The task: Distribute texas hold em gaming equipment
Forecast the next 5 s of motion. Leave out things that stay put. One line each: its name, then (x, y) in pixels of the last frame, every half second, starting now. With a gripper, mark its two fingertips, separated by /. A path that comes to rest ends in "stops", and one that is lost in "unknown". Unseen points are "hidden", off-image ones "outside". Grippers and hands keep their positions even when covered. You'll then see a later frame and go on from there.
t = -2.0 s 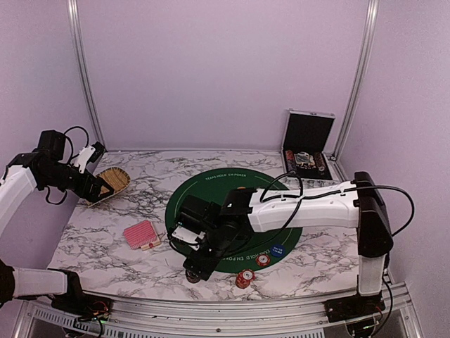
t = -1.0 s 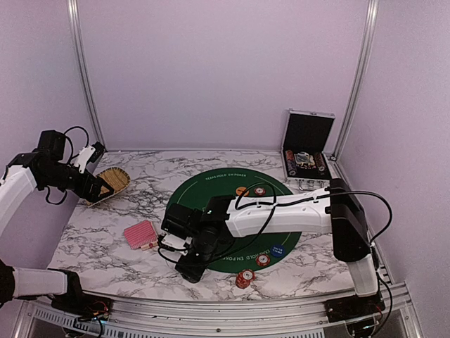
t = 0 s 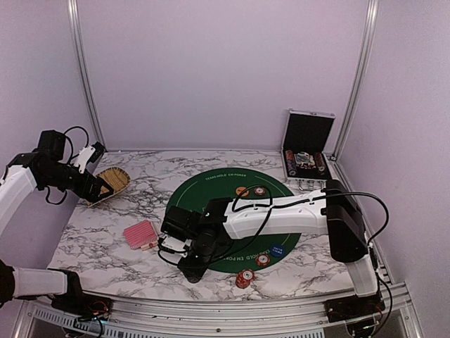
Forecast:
robot's right gripper: (188, 277)/(194, 267) (187, 276)/(193, 266) (188, 264)/(195, 255) (234, 201)/(243, 196) (254, 188)/(262, 186) (256, 185)/(264, 183) (269, 193)/(278, 190) (268, 193)/(276, 192) (265, 194)/(277, 191) (245, 178)/(259, 172) (191, 256)/(205, 235)

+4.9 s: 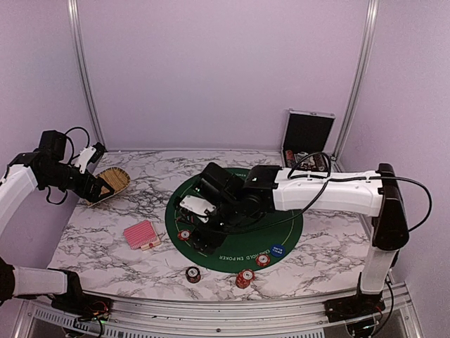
robot's right gripper: (194, 247)/(208, 227) (188, 281)/(199, 259) (187, 281)/(195, 262) (189, 278)/(196, 263) (189, 279)/(195, 264) (190, 279)/(195, 268) (190, 278)/(195, 268) (191, 261)/(197, 252) (188, 243)/(195, 235) (188, 248)/(195, 241) (186, 250)/(196, 239)

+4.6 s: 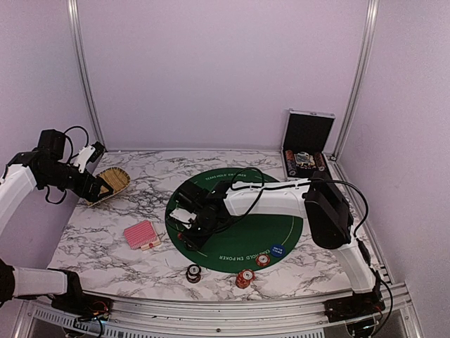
robot's right gripper: (188, 249)/(194, 241) (186, 249)/(196, 238) (177, 248)/(190, 230) (184, 278)/(195, 256) (186, 288)/(197, 265) (189, 286)/(197, 268) (191, 282)/(197, 269) (192, 280)/(196, 270) (192, 279)/(197, 269) (190, 270)/(195, 260) (238, 236)/(246, 230)

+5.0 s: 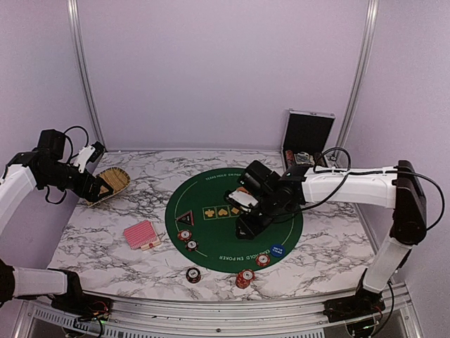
red-backed card deck: (140, 233) (140, 233) (140, 233) (140, 233) (140, 233) (140, 233) (136, 235) (130, 238) (120, 247) (113, 255) (113, 256)
robot's left gripper: (95, 181)/(112, 191) (95, 181)/(112, 191) (96, 181)/(113, 191) (103, 192)/(118, 204) (122, 216)/(134, 234) (130, 224)/(138, 244) (131, 226)/(138, 247) (130, 228)/(138, 248) (131, 227)/(139, 248) (127, 223)/(133, 246) (98, 223)/(94, 249)
robot's right gripper: (238, 236)/(246, 230) (282, 234)/(292, 231) (283, 238)/(292, 235) (279, 234)/(296, 230) (261, 209)/(286, 204) (253, 204)/(278, 199) (252, 205)/(277, 200) (251, 204)/(276, 200) (250, 205)/(275, 201) (247, 208)/(272, 203) (234, 220)/(259, 212)

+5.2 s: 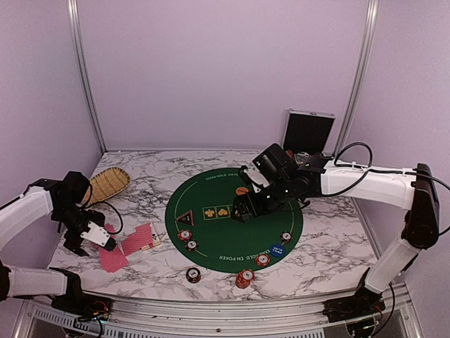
red-backed card deck: (112, 257) (112, 257) (112, 257) (112, 257) (111, 258) (114, 258) (113, 258) (112, 258) (116, 258) (120, 254) (134, 227)
robot's left gripper: (102, 230)/(88, 254) (113, 239)/(93, 259) (116, 245)/(93, 261) (121, 244)/(98, 259) (121, 246)/(102, 263) (121, 246)/(107, 264) (120, 248)/(103, 268) (118, 244)/(102, 260) (115, 246)/(104, 260) (121, 242)/(113, 258) (136, 210)/(132, 228)
robot's right gripper: (231, 216)/(256, 209) (232, 213)/(257, 206) (232, 214)/(257, 207) (233, 214)/(258, 207) (234, 214)/(259, 207) (235, 214)/(259, 207) (234, 214)/(259, 208) (235, 214)/(259, 208) (235, 213)/(259, 207) (225, 215)/(247, 213) (194, 215)/(211, 219)

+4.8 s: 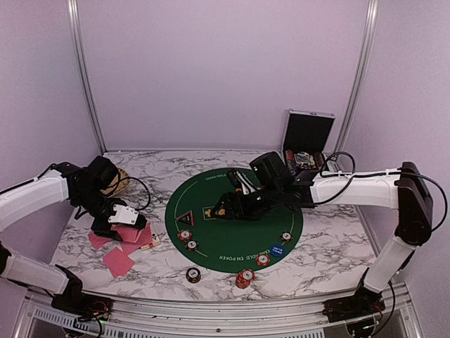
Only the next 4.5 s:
red-backed card deck: (127, 233) (144, 217) (159, 204) (160, 204) (161, 205) (161, 209) stops
robot's left gripper: (127, 222)/(121, 240) (147, 202)/(146, 219) (153, 199)/(155, 216) (155, 200)/(156, 217) (154, 201)/(156, 217) (155, 201)/(158, 227) (155, 208)/(156, 233) (156, 209)/(157, 225) (157, 210)/(157, 222) (157, 203)/(158, 228)
robot's right gripper: (211, 215)/(230, 217) (175, 203)/(188, 212) (167, 195)/(176, 206) (162, 194)/(168, 203) (165, 202)/(166, 203) (164, 203)/(164, 204) (162, 210)/(162, 211) (162, 210)/(162, 211) (159, 209)/(162, 215) (156, 210)/(156, 210)

